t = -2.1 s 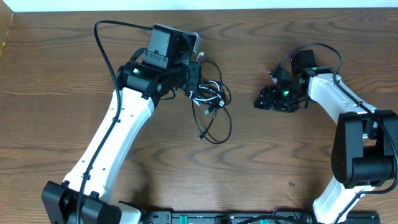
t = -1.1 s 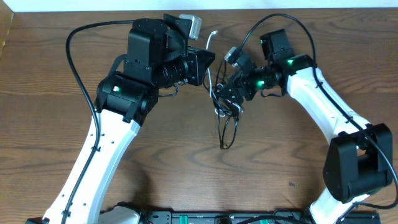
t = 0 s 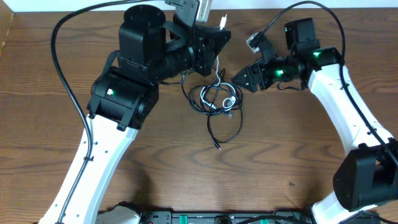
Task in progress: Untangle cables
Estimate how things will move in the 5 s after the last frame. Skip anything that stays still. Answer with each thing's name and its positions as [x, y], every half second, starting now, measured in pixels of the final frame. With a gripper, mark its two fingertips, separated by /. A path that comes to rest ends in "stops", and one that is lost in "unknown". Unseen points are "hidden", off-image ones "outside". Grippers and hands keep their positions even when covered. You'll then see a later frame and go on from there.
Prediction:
white cable: [218, 84] [218, 90] [218, 95] [218, 100] [218, 100] [218, 100] [218, 100] [220, 102] stops
robot's left gripper: [228, 34]/[229, 35] [223, 52]/[224, 52] [232, 66]/[238, 68] [202, 78]/[226, 84] [195, 65]/[220, 69] [164, 54]/[192, 54] [157, 60]/[184, 58] [160, 62]/[187, 60] [176, 73]/[200, 71] [194, 94]/[211, 92] [204, 96]/[217, 94]
robot's right gripper: [232, 81]/[244, 73] [234, 82]/[248, 74] [245, 78]/[262, 75] [247, 78]/[264, 75] [247, 76]/[265, 73] [226, 69]/[243, 69] [213, 73]/[228, 77] [216, 79]/[218, 80] [240, 82]/[240, 82] [241, 82]/[242, 82] [242, 82]/[244, 83]

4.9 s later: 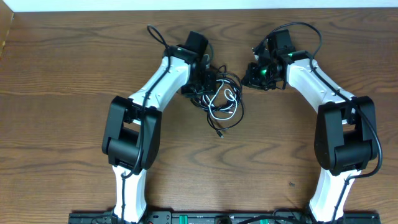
black cable: [216, 98] [216, 98] [217, 97] [218, 97] [218, 97] [219, 100] [219, 105] [213, 111] [213, 111] [213, 111] [207, 104]
white cable: [222, 102] [224, 102] [224, 102] [223, 102] [223, 103] [226, 101] [228, 101] [218, 105] [218, 105] [218, 105] [212, 97]
robot's left gripper: [202, 94]/[216, 93] [206, 99]/[216, 97] [208, 99]/[214, 98] [208, 99]/[212, 98] [208, 99]/[209, 99] [210, 73]/[211, 73] [226, 72]/[227, 72] [215, 72]/[216, 72] [166, 69]/[173, 67] [163, 76]/[170, 73] [164, 79]/[171, 77]
robot's right gripper: [242, 82]/[243, 83] [243, 83]/[244, 83] [243, 83]/[245, 83] [243, 83]/[245, 84] [243, 86]/[244, 86] [235, 68]/[239, 68] [232, 65]/[236, 65] [232, 70]/[240, 70] [206, 79]/[216, 79] [196, 88]/[202, 88] [199, 75]/[199, 75]

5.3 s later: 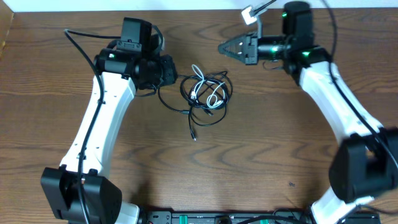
black cable: [203, 98] [203, 98] [203, 98] [200, 97] [196, 77] [188, 80] [183, 82] [183, 82] [183, 82] [183, 82] [178, 88]
white cable: [207, 90] [207, 90] [207, 90] [206, 88] [203, 73] [197, 74] [192, 74] [191, 73] [191, 73] [191, 73] [187, 76]
robot's left gripper: [169, 77]/[176, 75] [159, 81]/[172, 77] [157, 81]/[171, 76] [157, 81]/[170, 76] [166, 86]/[178, 82] [181, 79]/[197, 75] [156, 82]/[174, 75] [161, 79]/[178, 75] [166, 77]/[171, 76] [168, 78]/[171, 78] [167, 70]/[168, 70]
robot's right gripper: [218, 50]/[218, 50] [214, 61]/[220, 61] [188, 78]/[195, 76] [183, 69]/[183, 69] [196, 53]/[196, 53] [197, 63]/[197, 63] [203, 66]/[204, 67] [211, 76]/[216, 77] [209, 79]/[216, 80] [209, 81]/[216, 81] [209, 76]/[214, 76]

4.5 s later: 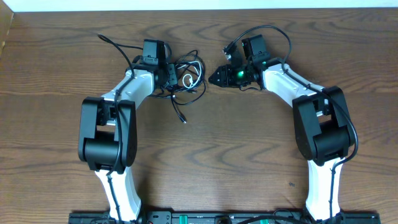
black cable: [183, 82] [178, 88] [173, 95] [172, 95] [175, 95] [176, 97] [169, 106] [181, 118] [168, 118] [169, 116] [180, 113]
white cable: [191, 73] [187, 76] [183, 79] [182, 79] [183, 75] [173, 63] [159, 61] [168, 64] [161, 66] [164, 67] [171, 67]
robot's left gripper: [168, 78]/[171, 78] [167, 70]/[168, 70] [172, 53]/[173, 53] [174, 52]/[175, 52] [178, 49]/[178, 49] [169, 39]/[170, 39] [160, 29]/[161, 28] outside outside outside outside
robot's right gripper: [209, 81]/[216, 81] [209, 76]/[214, 76] [195, 67]/[202, 65] [191, 78]/[200, 73] [190, 84]/[200, 78] [191, 92]/[200, 87] [191, 91]/[200, 87] [192, 91]/[201, 86] [191, 91]/[201, 86] [187, 92]/[194, 82] [197, 91]/[198, 79]

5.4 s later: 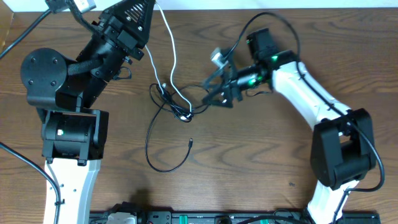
black cable: [176, 112] [176, 105] [183, 101] [190, 103] [183, 108] [179, 111] [175, 113] [175, 113] [175, 111] [176, 108] [186, 104]
white cable: [167, 67] [172, 59] [176, 57] [176, 64] [171, 68] [165, 69] [159, 70] [163, 67] [163, 64] [161, 61] [144, 59]
robot's right gripper: [201, 103]/[201, 88] [176, 103]/[178, 96] [246, 64]/[246, 64] [221, 79]/[234, 72] [191, 91]/[201, 77] [209, 75]/[216, 74] [230, 76]/[236, 76] [201, 77]/[212, 70] [183, 97]/[193, 85] [177, 110]/[184, 98] [199, 96]/[199, 96]

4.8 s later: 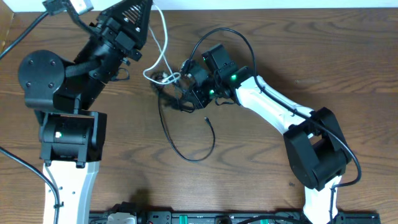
black cable: [177, 106] [199, 101] [207, 99] [200, 102] stops
white cable: [159, 57] [121, 62] [97, 62] [149, 69] [161, 74] [165, 77] [172, 82] [192, 81] [231, 66] [229, 70] [227, 74]
robot's left gripper: outside outside [79, 14]/[80, 14] [143, 27]/[144, 27] [147, 33]/[148, 33] [159, 36]/[160, 35] [167, 41]/[168, 40] [176, 45]/[179, 42] [166, 45]/[177, 36] [162, 53]/[175, 46] [151, 71]/[167, 64]
robot's right gripper: [186, 98]/[186, 98] [217, 97]/[217, 97] [231, 94]/[231, 94] [207, 106]/[219, 102] [213, 92]/[230, 79] [194, 74]/[208, 58] [168, 64]/[180, 49] [188, 46]/[188, 46] outside [373, 1]/[375, 2] [270, 35]/[289, 36]

